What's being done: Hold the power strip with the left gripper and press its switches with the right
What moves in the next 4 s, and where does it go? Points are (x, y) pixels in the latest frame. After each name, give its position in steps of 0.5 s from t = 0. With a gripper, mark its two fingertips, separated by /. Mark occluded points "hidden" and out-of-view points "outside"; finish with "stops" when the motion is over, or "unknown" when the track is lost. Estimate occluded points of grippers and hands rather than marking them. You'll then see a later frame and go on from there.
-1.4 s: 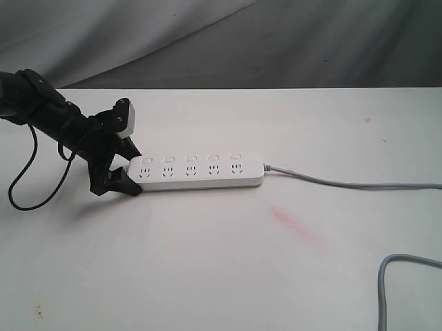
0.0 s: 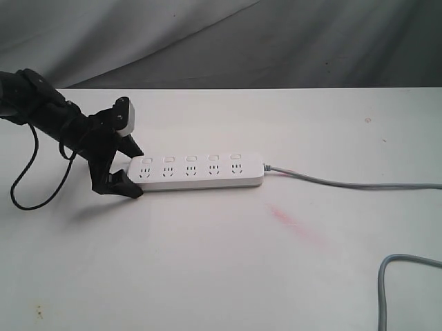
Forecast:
robot's left gripper: (140, 156)/(141, 194) (119, 116)/(140, 146) (67, 16)/(93, 29) outside outside outside outside outside outside

